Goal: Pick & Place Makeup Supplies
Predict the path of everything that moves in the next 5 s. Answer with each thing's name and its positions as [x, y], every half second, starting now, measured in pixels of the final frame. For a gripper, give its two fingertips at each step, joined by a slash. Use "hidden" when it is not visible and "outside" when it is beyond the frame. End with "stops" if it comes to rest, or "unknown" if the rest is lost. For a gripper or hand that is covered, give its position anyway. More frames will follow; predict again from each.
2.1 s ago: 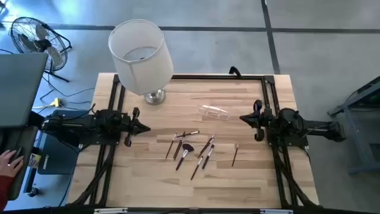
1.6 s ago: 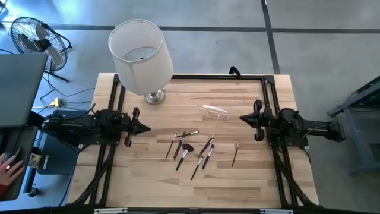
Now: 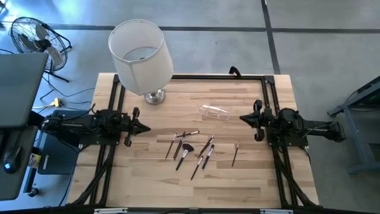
robot's left gripper: [151, 130]/[151, 130] [151, 127]/[151, 127] [151, 122]/[151, 122] [154, 122]/[154, 122] [165, 134]/[165, 134] [184, 146]/[184, 146] [187, 148]/[187, 148] [182, 146]/[182, 146] [181, 147]/[183, 148] [184, 151]/[188, 154] [182, 153]/[186, 156]

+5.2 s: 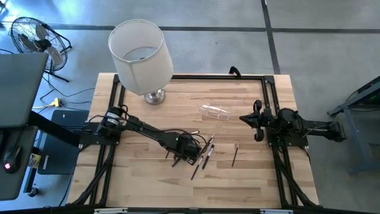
fan makeup brush: [182, 155] [191, 151] [199, 146] [201, 133] [207, 128] [209, 120] [211, 110] [213, 100] stops
robot's left gripper: [183, 154]/[185, 155] [188, 154]/[189, 155] [202, 141]/[204, 142] [205, 126]/[207, 127] [213, 126]/[214, 126] [218, 108]/[220, 109] [218, 96]/[219, 96] [216, 95]/[218, 96] [216, 95]/[217, 96] [215, 94]/[217, 95] [215, 92]/[217, 93]

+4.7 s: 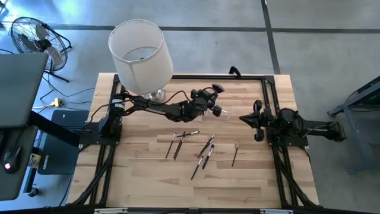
fan makeup brush: [213, 99] [215, 103] [216, 105] stops
robot's left gripper: [216, 93]/[217, 94] [216, 92]/[218, 94] [215, 92]/[219, 94] [227, 96]/[230, 100] [230, 124]/[230, 124] [202, 147]/[202, 147] [187, 154]/[187, 154] [170, 150]/[170, 150] stops
robot's right gripper: [240, 118]/[240, 118] [240, 118]/[240, 118] [240, 118]/[240, 118] [240, 118]/[240, 118] [240, 118]/[240, 118] [240, 118]/[240, 118] [240, 118]/[240, 118] [233, 115]/[233, 115] [234, 137]/[234, 137] [240, 151]/[240, 151] [237, 154]/[237, 154]

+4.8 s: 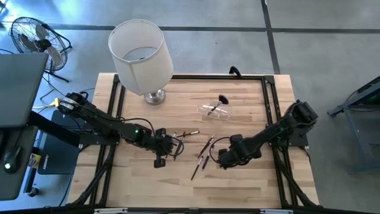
thin makeup brush: [235, 155] [235, 155] [235, 155] [235, 155] [234, 154] [231, 154] [229, 154] [227, 154] stops
robot's left gripper: [172, 152]/[172, 152] [171, 152]/[171, 152] [172, 150]/[172, 150] [173, 149]/[173, 149] [173, 149]/[173, 149] [174, 149]/[174, 149] [188, 146]/[188, 146] [198, 153]/[198, 153] [207, 154]/[207, 159] [216, 151]/[216, 155] [216, 149]/[215, 154]
robot's right gripper: [239, 154]/[239, 154] [237, 156]/[237, 156] [236, 156]/[236, 156] [235, 156]/[236, 156] [233, 157]/[239, 156] [232, 158]/[233, 158] stops

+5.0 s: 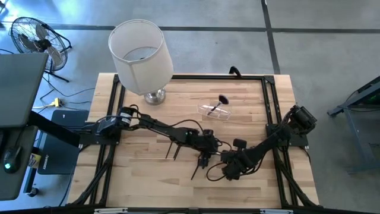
robot's left gripper: [216, 149]/[215, 154] [215, 152]/[214, 156] [212, 154]/[212, 155] [212, 154]/[212, 154] [213, 154]/[213, 154] [212, 153]/[212, 153] [214, 153]/[214, 153] [214, 154]/[214, 154] [214, 156]/[214, 156] stops
robot's right gripper: [231, 159]/[231, 159] [231, 158]/[231, 158] [231, 159]/[231, 158] [229, 155]/[230, 153] [228, 159]/[229, 152] [228, 159]/[228, 152] [228, 156]/[229, 150] [234, 156]/[236, 149] [239, 159]/[241, 153] [236, 162]/[239, 155] [231, 158]/[232, 151]

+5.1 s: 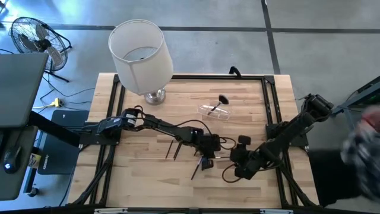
thin makeup brush: [226, 157] [228, 156] [229, 154] [229, 150] [229, 149] [229, 149] [229, 149] [229, 149] [229, 148] hidden hidden
robot's left gripper: [214, 158]/[214, 158] [218, 158]/[218, 158] [217, 157]/[217, 157] [218, 152]/[218, 152] [220, 152]/[220, 152] [220, 152]/[220, 152] [219, 152]/[219, 152] [220, 152]/[220, 152] [220, 150]/[221, 152] [220, 140]/[221, 143] [212, 131]/[214, 136]
robot's right gripper: [230, 159]/[231, 152] [229, 160]/[229, 153] [228, 158]/[228, 152] [226, 151]/[226, 145] [227, 152]/[226, 147] [227, 151]/[227, 147] [227, 151]/[227, 149] stops

